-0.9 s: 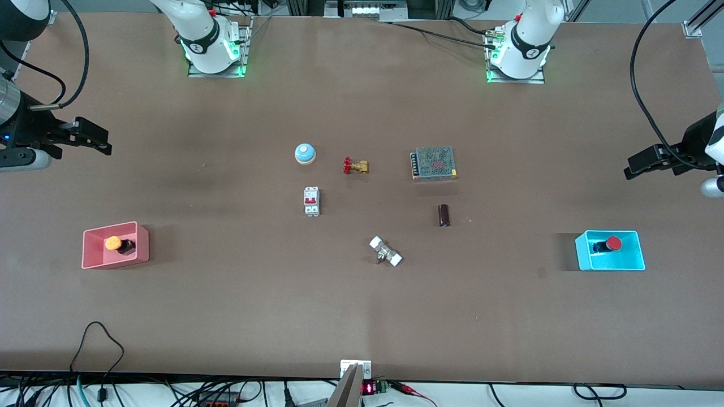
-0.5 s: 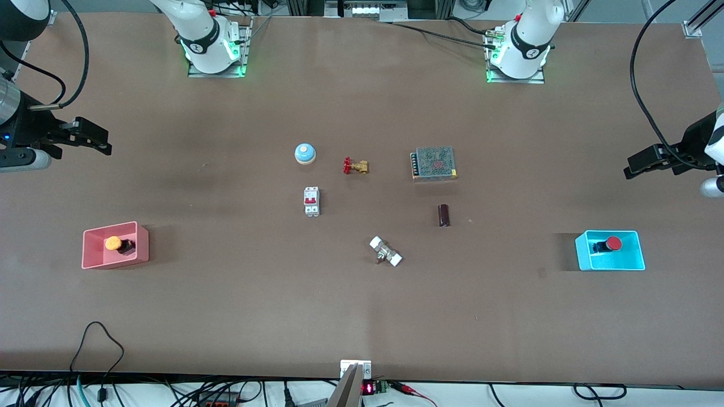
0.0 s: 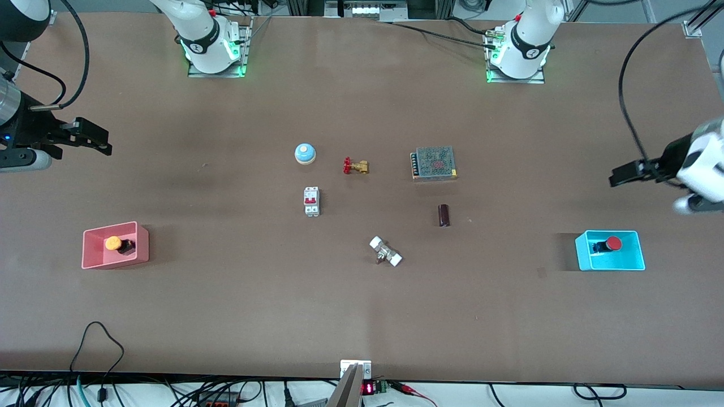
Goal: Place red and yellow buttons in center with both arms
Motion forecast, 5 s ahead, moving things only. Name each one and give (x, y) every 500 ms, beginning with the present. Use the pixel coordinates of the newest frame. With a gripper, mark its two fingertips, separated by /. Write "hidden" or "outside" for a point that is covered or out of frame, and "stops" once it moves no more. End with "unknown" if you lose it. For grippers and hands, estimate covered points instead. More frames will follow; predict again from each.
yellow push button: (119, 244) (119, 244) (119, 244) (119, 244) (119, 244) (119, 244) (119, 244) (119, 244) (119, 244) (118, 245) (99, 237)
red push button: (608, 244) (608, 244) (608, 244) (608, 244) (608, 244) (608, 244) (608, 244) (608, 244) (608, 244) (608, 244) (631, 246)
robot's left gripper: (611, 182)/(652, 179) (592, 221)/(627, 216) (593, 242)/(624, 238) (596, 243)/(628, 241) (600, 247)/(632, 247) (590, 244)/(620, 243) (589, 242)/(619, 243) (590, 242)/(615, 244) (594, 246)/(611, 247) (596, 247)/(610, 248) (622, 248)/(638, 249)
robot's right gripper: (62, 155)/(108, 151) (69, 166)/(112, 163) (51, 212)/(90, 205) (67, 247)/(102, 239) (84, 252)/(117, 244) (98, 253)/(130, 245) (99, 252)/(131, 244) (104, 251)/(129, 244) (111, 251)/(127, 246) (113, 251)/(125, 247) (97, 242)/(110, 237)

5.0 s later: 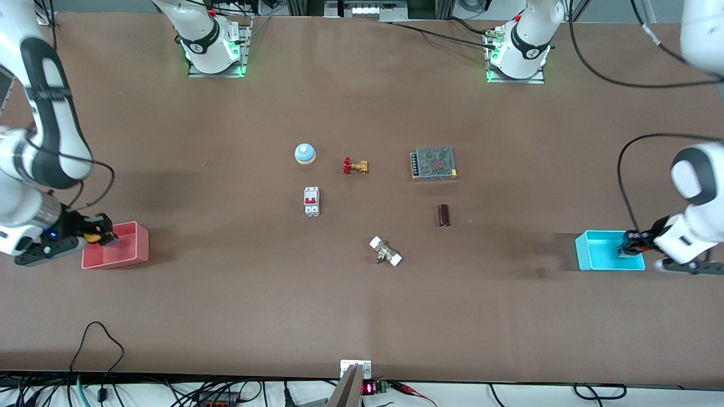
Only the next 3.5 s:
yellow push button: (98, 236) (168, 215) (224, 209) (255, 214) stops
red push button: (632, 246) (573, 214) (538, 198) (527, 198) stops
robot's left gripper: (624, 247)/(639, 248) (568, 205)/(582, 207) (528, 199)/(541, 201) (519, 197)/(531, 199) (515, 196)/(528, 197) (530, 212)/(562, 214) (577, 217)/(614, 218) (616, 191)/(657, 189)
robot's right gripper: (96, 241)/(109, 236) (147, 211)/(161, 209) (231, 216)/(244, 215) (250, 218)/(261, 216) (252, 218)/(263, 216) (247, 221)/(268, 218) (178, 222)/(214, 221) (63, 160)/(103, 170)

